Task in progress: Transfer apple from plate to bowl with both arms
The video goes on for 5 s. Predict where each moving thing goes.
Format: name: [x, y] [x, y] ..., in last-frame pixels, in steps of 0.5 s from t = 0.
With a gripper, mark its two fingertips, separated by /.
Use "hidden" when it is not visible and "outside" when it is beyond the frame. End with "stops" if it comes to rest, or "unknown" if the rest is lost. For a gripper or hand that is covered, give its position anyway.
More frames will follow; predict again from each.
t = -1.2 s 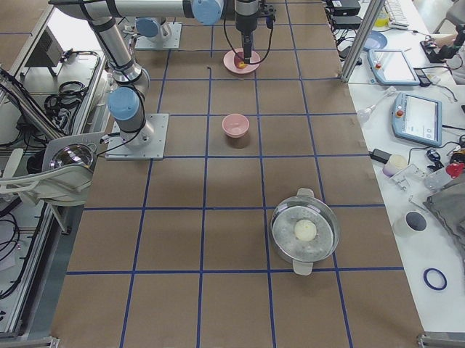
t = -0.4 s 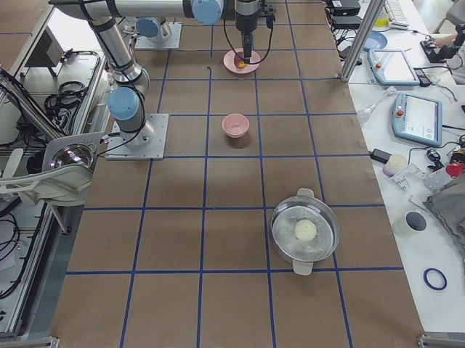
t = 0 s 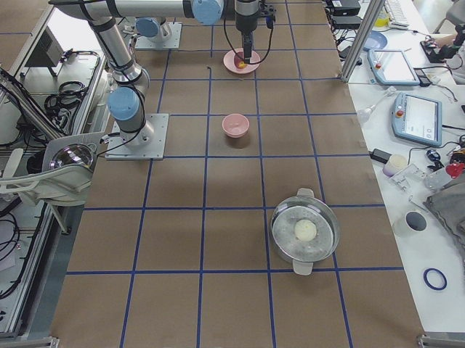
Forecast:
pink bowl: [235, 125] [235, 125] [235, 125] [235, 125] [235, 125] [235, 125] [235, 125] [235, 125] [238, 124] [239, 103] [238, 93]
right gripper: [248, 62]/[248, 59] [248, 64]/[248, 60] [249, 65]/[249, 62] [249, 69]/[249, 65] [251, 99]/[252, 95] [253, 129]/[255, 125] [248, 135]/[250, 131] [242, 141]/[244, 137] [241, 140]/[243, 138] [243, 119]/[245, 116] [242, 108]/[244, 105]
left gripper: outside outside outside outside outside outside outside [242, 45]/[246, 55] [240, 54]/[245, 63] stops

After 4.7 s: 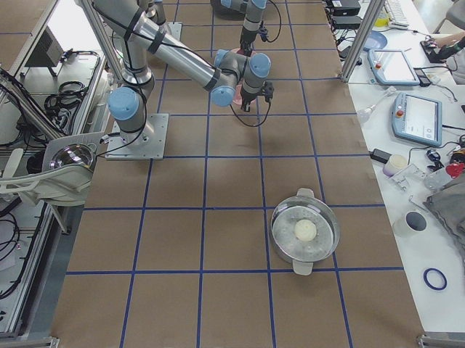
right gripper: [244, 111]/[246, 108] [241, 106]/[242, 103] [238, 102]/[239, 99] [245, 106]/[246, 102] [252, 110]/[254, 105] [261, 99]/[262, 94] [264, 85]/[264, 81] [258, 73]/[259, 69] [256, 69]/[256, 64] [255, 65]/[255, 61] [254, 63]/[254, 59]
left gripper: [239, 58]/[244, 65] [239, 54]/[248, 59] [240, 50]/[252, 53] [236, 60]/[249, 63] [233, 70]/[245, 73] [231, 76]/[244, 80] [233, 71]/[245, 76] [238, 57]/[250, 62] outside outside outside

